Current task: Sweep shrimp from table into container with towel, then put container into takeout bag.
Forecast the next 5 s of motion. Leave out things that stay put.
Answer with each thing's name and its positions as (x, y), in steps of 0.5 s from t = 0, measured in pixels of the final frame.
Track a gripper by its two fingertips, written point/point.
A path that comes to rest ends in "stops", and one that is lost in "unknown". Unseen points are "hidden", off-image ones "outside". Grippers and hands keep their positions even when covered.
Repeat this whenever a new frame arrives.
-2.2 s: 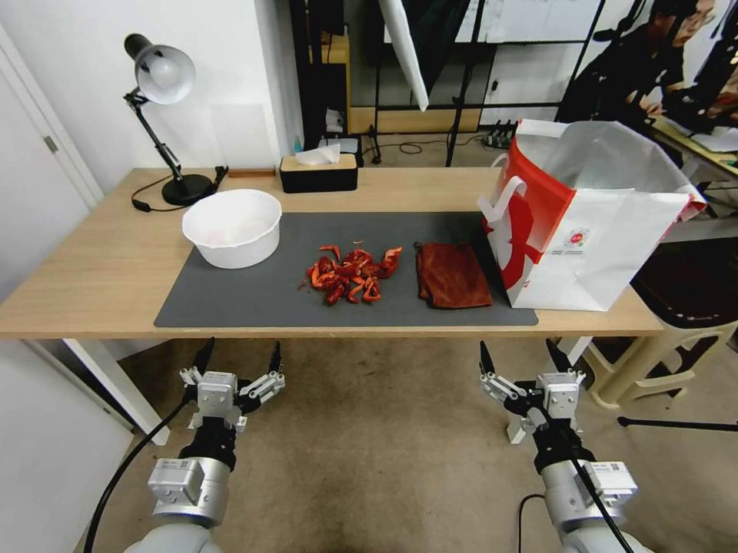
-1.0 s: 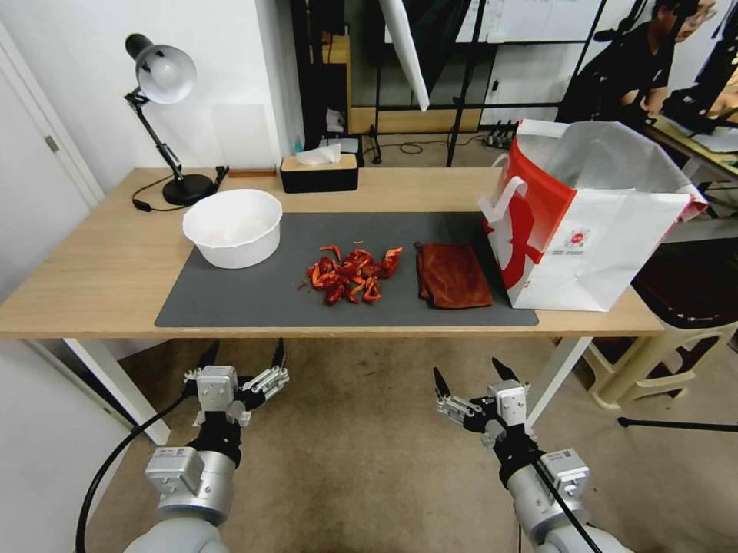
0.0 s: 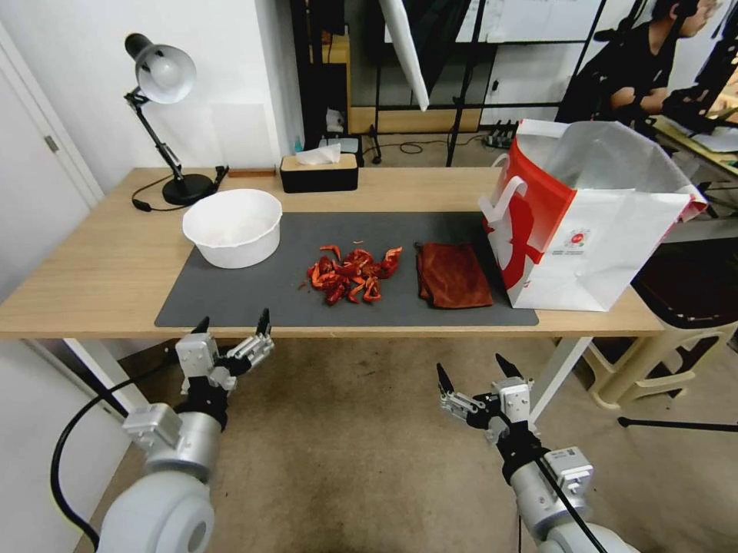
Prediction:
white plastic container: (233, 228) (233, 228) (233, 228) (233, 228) (233, 228) (233, 228) (233, 228) (233, 228) (233, 223) (234, 215) (251, 259)
robot's left gripper: (208, 321)/(264, 312) (183, 240)/(236, 238) (170, 194)/(218, 208) (206, 195)/(241, 226) (234, 214)/(242, 256) (233, 223)/(230, 265) (235, 229)/(228, 267) (232, 248)/(226, 264) (230, 261)/(230, 261) (230, 258)/(230, 258) (235, 304)/(235, 304)
robot's right gripper: (497, 356)/(440, 366) (494, 358)/(438, 368) (483, 360)/(429, 372) (480, 362)/(426, 374) (479, 366)/(425, 379) (475, 369)/(421, 382) (472, 372)/(419, 386) stops

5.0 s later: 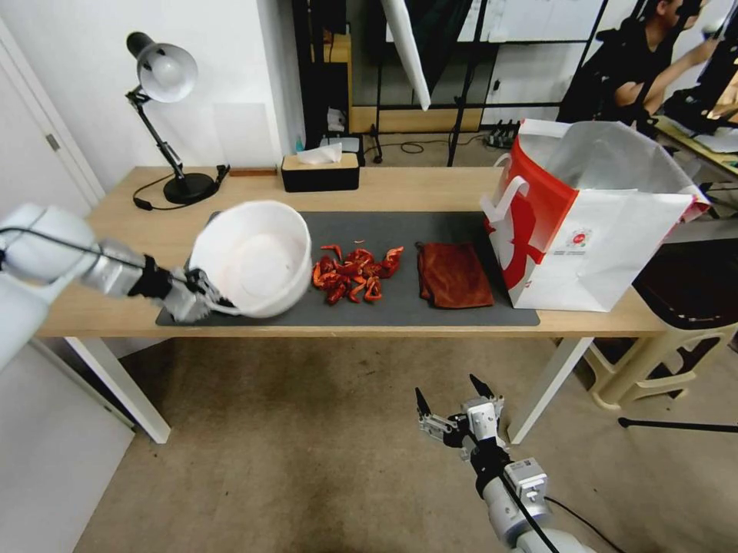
white plastic container: (251, 259) (292, 329) (303, 404) (314, 425) (323, 411) (331, 395) (332, 379) (334, 372) (333, 373) (330, 376) (330, 379)
robot's left gripper: (235, 304)/(235, 304) (262, 382)/(262, 382) (263, 465)/(263, 465) (275, 464)/(275, 464) (288, 459)/(288, 459) (303, 438)/(303, 438) (305, 418)/(305, 418) (305, 410)/(304, 410) (304, 411)/(303, 411) (301, 416)/(301, 416) (300, 418)/(300, 418)
robot's right gripper: (471, 377)/(418, 390) (474, 375)/(421, 388) (484, 367)/(429, 379) (497, 358)/(440, 370) (504, 354)/(444, 365) (509, 350)/(448, 361) (504, 353)/(445, 362) (486, 326)/(432, 332) (468, 271)/(420, 277) (468, 275)/(423, 274) (472, 279)/(428, 275)

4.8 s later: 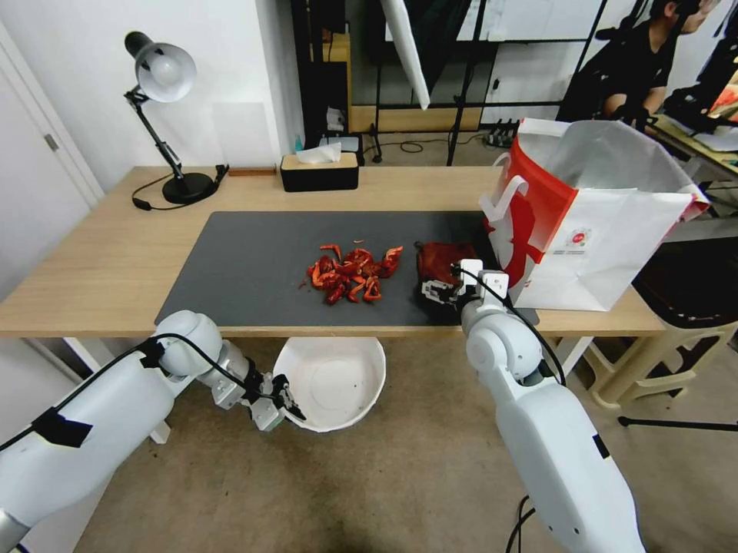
white plastic container: (330, 378) (330, 380) (329, 381) (327, 380) (327, 377) (333, 373) (336, 371) (334, 370) (331, 368) stops
dark red towel: (453, 275) (447, 272) (442, 266) (437, 246) (432, 234) (426, 234) (414, 242) (397, 250) (385, 259) (381, 272) (378, 285)
pile of red shrimp: (352, 274) (352, 274) (352, 274) (352, 274) (352, 274) (352, 274) (352, 274) (351, 276) (348, 280) (342, 288) (338, 297)
robot's left gripper: (301, 418)/(301, 418) (301, 420)/(301, 421) (302, 421)/(302, 421) (302, 420)/(301, 420) (299, 419)/(299, 419) (306, 412)/(306, 412) (308, 408)/(308, 408) (306, 407)/(306, 407) (303, 405)/(303, 405) stops
robot's right gripper: (472, 278)/(427, 275) (467, 280)/(427, 276) (455, 283)/(438, 281) (449, 275)/(447, 275) (442, 217)/(441, 217) (438, 223)/(437, 224) (429, 244)/(428, 245) (408, 259)/(407, 260) (395, 270)/(394, 271) (389, 286)/(388, 287) (387, 299)/(387, 300)

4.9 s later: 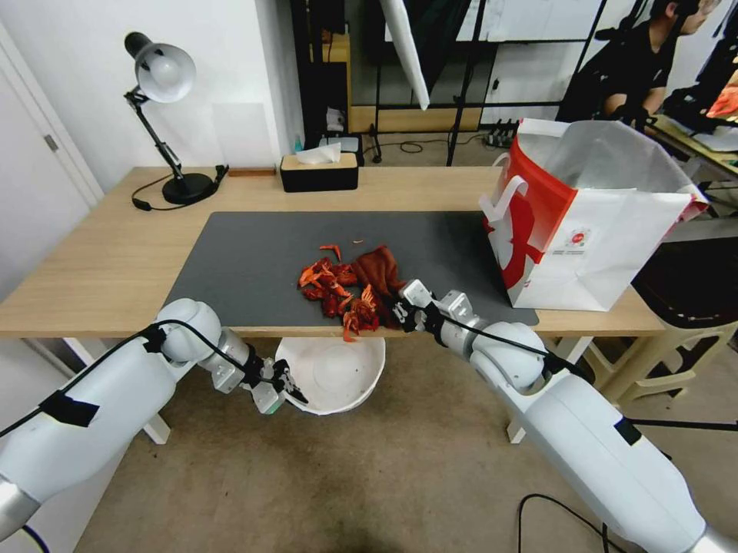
white plastic container: (331, 363) (331, 363) (331, 363) (329, 363) (329, 362) (327, 362) (324, 364) (318, 364) (312, 362) (309, 362) (303, 362)
dark red towel: (379, 282) (374, 294) (370, 304) (369, 310) (366, 319) (359, 318) (365, 279) (387, 224) (386, 227) (381, 229) (356, 239)
pile of red shrimp: (339, 294) (332, 308) (324, 320) (321, 322) (319, 324) (319, 325) (318, 326) stops
robot's left gripper: (304, 401)/(304, 401) (305, 399)/(304, 400) (304, 401)/(304, 401) (302, 399)/(301, 399) (301, 400)/(301, 400) (301, 399)/(300, 399) (298, 403)/(297, 403) (290, 403)/(290, 403) (286, 402)/(286, 403) (284, 403)/(284, 403) (278, 402)/(278, 402)
robot's right gripper: (388, 297)/(387, 298) (382, 308)/(381, 309) (379, 321)/(378, 322) (378, 326)/(377, 327) (378, 331)/(377, 332) (369, 341)/(368, 342) (387, 278)/(386, 279) (405, 218)/(404, 218) (400, 216)/(399, 217) (399, 224)/(398, 224) (364, 244)/(363, 245)

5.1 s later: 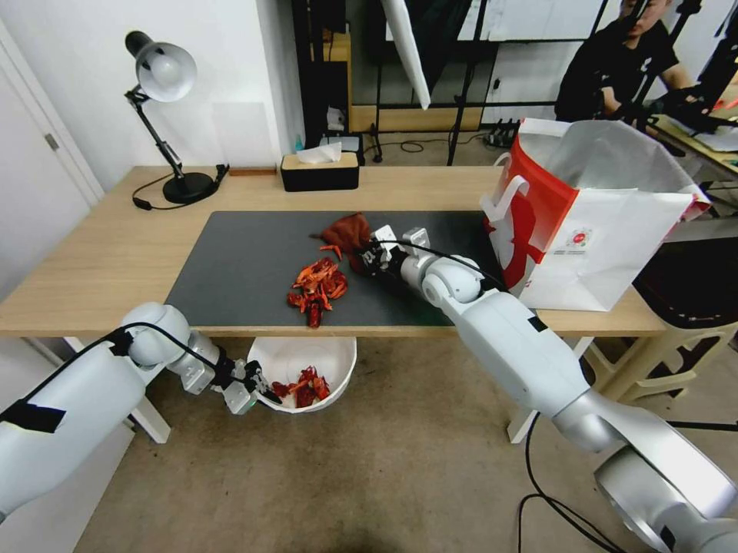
dark red towel: (351, 241) (345, 252) (339, 264) (335, 275) (337, 284) (339, 294) (336, 305) (338, 320) (335, 329) (327, 312) (317, 276)
pile of red shrimp: (312, 325) (310, 327) (308, 329) (305, 331) (304, 334) (303, 338) (303, 351) (303, 356) (302, 358) (298, 358) (294, 358)
robot's right gripper: (360, 248)/(359, 248) (350, 268)/(349, 268) (344, 282)/(344, 283) (346, 288)/(345, 288) (353, 290)/(352, 290) (348, 306)/(347, 307) (346, 317)/(344, 318) (350, 332)/(349, 333) (348, 342)/(347, 343) (349, 300)/(348, 301) (340, 238)/(339, 238)

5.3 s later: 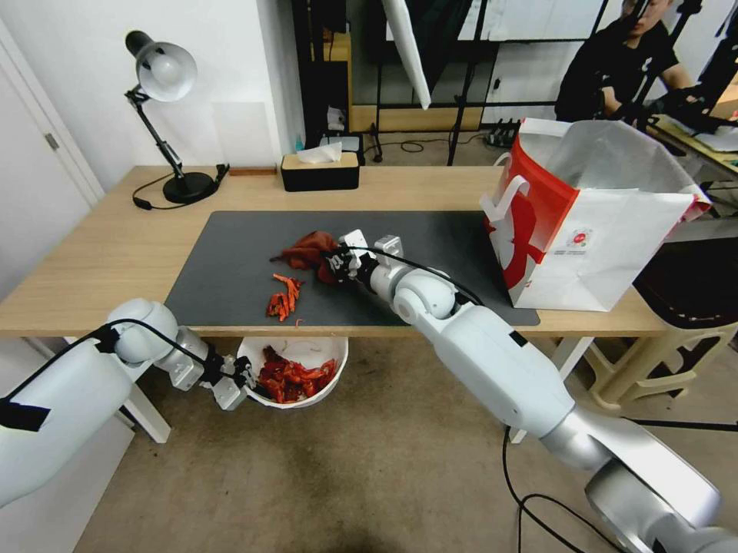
white plastic container: (293, 358) (289, 357) (289, 355) (289, 355) (288, 355) (288, 356) (288, 358) (289, 361) (289, 364) (285, 370) (280, 378)
dark red towel: (311, 255) (301, 274) (296, 295) (298, 311) (298, 338) (309, 305) (382, 280) (453, 267) (450, 275) stops
pile of red shrimp: (292, 358) (289, 358) (288, 363) (290, 372) (290, 373) (289, 374) (289, 377) (289, 380) (289, 383) (285, 389) (280, 396)
robot's left gripper: (267, 397)/(267, 397) (264, 397)/(264, 397) (264, 394)/(264, 394) (265, 393)/(265, 393) (264, 392)/(264, 393) (264, 394)/(263, 394) (264, 400)/(263, 400) (265, 402)/(264, 402) (264, 404)/(264, 404) (263, 407)/(262, 408) (250, 427)/(250, 427)
robot's right gripper: (326, 251)/(325, 252) (312, 285)/(312, 286) (312, 308)/(311, 309) (314, 325)/(313, 325) (314, 345)/(314, 346) (328, 310)/(327, 311) (411, 239)/(410, 239) (465, 262)/(464, 262) (479, 269)/(453, 267) (488, 264)/(442, 263) (477, 278)/(430, 281)

